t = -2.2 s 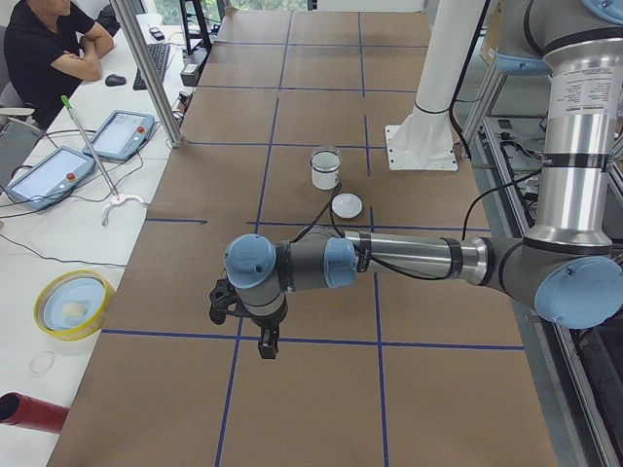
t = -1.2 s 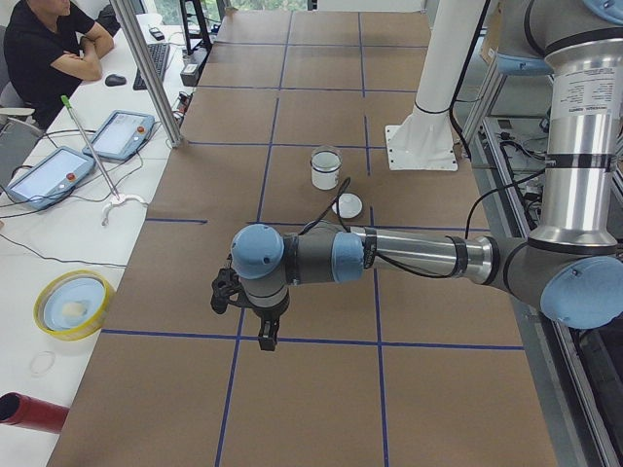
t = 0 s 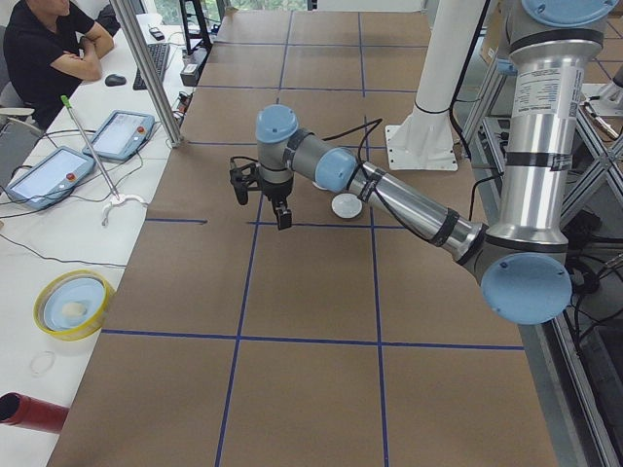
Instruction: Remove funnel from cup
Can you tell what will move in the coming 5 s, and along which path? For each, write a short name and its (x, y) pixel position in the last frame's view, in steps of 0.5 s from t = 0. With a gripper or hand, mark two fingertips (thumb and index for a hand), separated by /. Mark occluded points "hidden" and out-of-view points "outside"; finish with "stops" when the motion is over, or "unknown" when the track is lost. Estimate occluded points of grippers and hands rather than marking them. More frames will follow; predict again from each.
clear glass funnel: hidden (326, 159) (326, 159) (326, 159) (326, 159) (326, 159) (328, 154) (329, 149) (325, 144) (294, 141) (264, 138)
human hand on the left: (83, 40)/(89, 38) (83, 40)/(89, 38) (82, 40)/(88, 38) (82, 39)/(88, 37) (81, 48)/(88, 47) (80, 57)/(88, 57) outside outside outside outside outside
human hand on the right: outside outside outside outside outside (49, 45)/(42, 48) (38, 31)/(31, 32) (26, 17)/(20, 15) (16, 5)/(10, 1) stops
robot's left gripper: (281, 230)/(272, 203) (296, 182)/(282, 163) (309, 159)/(295, 144) (314, 154)/(302, 141) (318, 152)/(308, 141) (323, 156)/(315, 147) (323, 157)/(317, 150) (320, 151)/(320, 150) (321, 136)/(321, 136) (292, 120)/(292, 120) (255, 124)/(255, 123)

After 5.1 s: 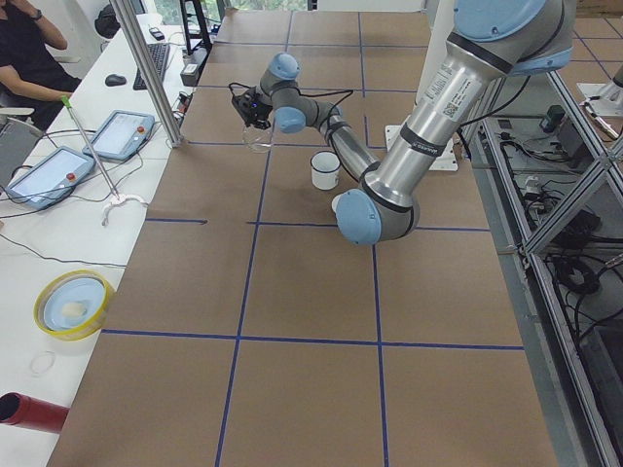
clear glass funnel: (258, 137) (244, 156) (235, 171) (241, 176) stops
human hand on the right: (14, 6)/(8, 2) (16, 6)/(11, 2) (20, 6)/(15, 2) (25, 5)/(19, 1) (25, 6)/(19, 2) (36, 12)/(33, 9) (49, 20)/(50, 19) (62, 29)/(67, 28) (76, 60)/(85, 62) stops
robot's left gripper: (248, 127)/(247, 126) (225, 149)/(224, 148) (229, 159)/(228, 158) (233, 164)/(233, 164) (234, 168)/(233, 167) (246, 181)/(233, 162) (268, 198)/(256, 177) (303, 215)/(291, 194) (339, 209)/(325, 192) (351, 199)/(337, 184) (353, 206)/(340, 191)

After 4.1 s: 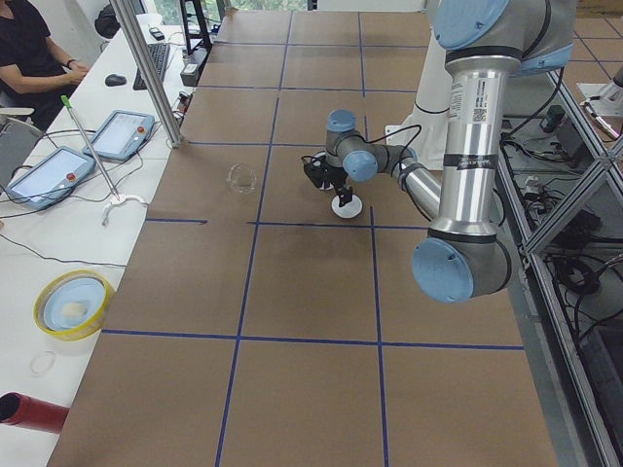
round white lid: (347, 205) (347, 205) (347, 205) (347, 205) (347, 205) (345, 197) (343, 187) (334, 168) (326, 160) stops
robot's left gripper: (341, 207)/(327, 190) (352, 200)/(338, 184) (353, 206)/(340, 191) (351, 205)/(342, 195) (350, 204)/(343, 197) (352, 202)/(346, 196) (351, 189)/(345, 183) (335, 166)/(329, 161) (328, 156)/(321, 152) stops

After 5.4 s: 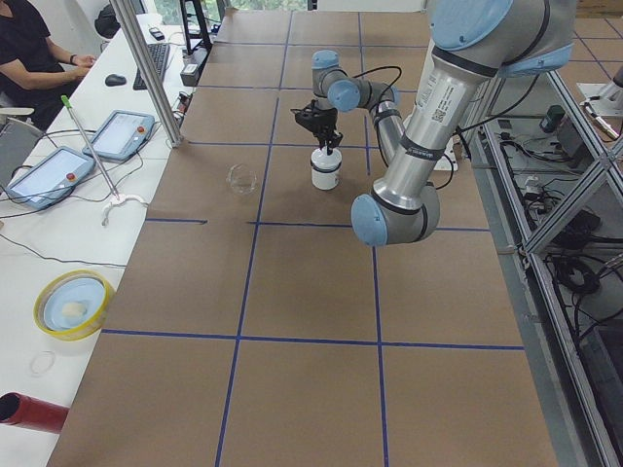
robot's left gripper: (330, 155)/(323, 151) (329, 156)/(323, 152) (330, 156)/(324, 152) (331, 157)/(324, 152) (328, 156)/(313, 144) (284, 167)/(277, 148) (254, 231)/(258, 206) (255, 326)/(265, 291) (274, 360)/(283, 323) (274, 344)/(284, 308) (265, 338)/(276, 302)

